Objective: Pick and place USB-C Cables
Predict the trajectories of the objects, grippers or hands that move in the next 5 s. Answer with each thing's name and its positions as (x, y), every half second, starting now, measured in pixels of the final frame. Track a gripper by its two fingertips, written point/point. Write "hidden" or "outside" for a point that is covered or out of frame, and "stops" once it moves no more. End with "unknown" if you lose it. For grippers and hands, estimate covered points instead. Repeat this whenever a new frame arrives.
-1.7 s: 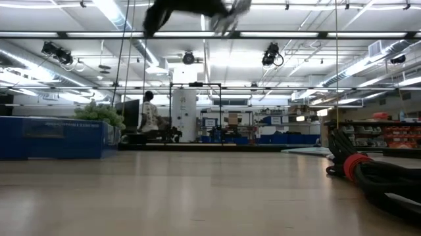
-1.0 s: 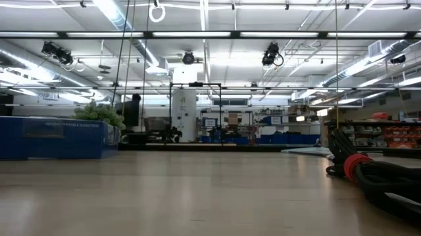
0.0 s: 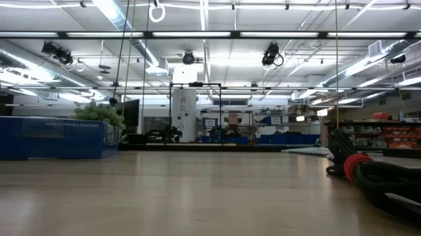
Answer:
robot's left gripper: outside outside outside outside outside outside outside outside (285, 67)/(308, 45) (296, 128)/(340, 98) (308, 139)/(347, 116)
robot's right gripper: outside outside outside outside outside outside outside outside outside/(368, 12) outside/(370, 13) (397, 2)/(366, 14)

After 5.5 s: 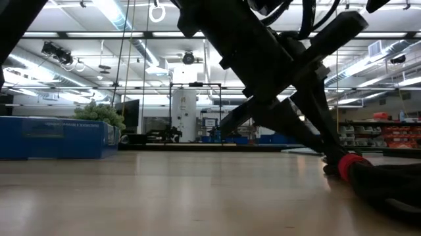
black coiled cable with red strap: (378, 181) (328, 132) hidden hidden hidden hidden hidden hidden hidden hidden hidden
robot's left gripper: (320, 149)/(336, 141) (331, 105)/(334, 103) outside outside outside outside outside outside outside stops
robot's right gripper: (396, 2)/(365, 14) (394, 2)/(365, 15) outside outside outside outside outside outside outside outside outside

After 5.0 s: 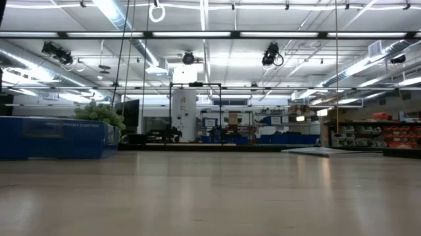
robot's left gripper: outside outside outside outside outside outside (118, 20)/(118, 20) (101, 36)/(101, 36) (103, 58)/(103, 58) (108, 64)/(108, 64) (111, 65)/(111, 65)
robot's right gripper: outside outside outside outside outside outside (357, 5)/(357, 5) (347, 21)/(347, 21) (337, 31)/(337, 31) (329, 42)/(329, 42) (323, 56)/(323, 56)

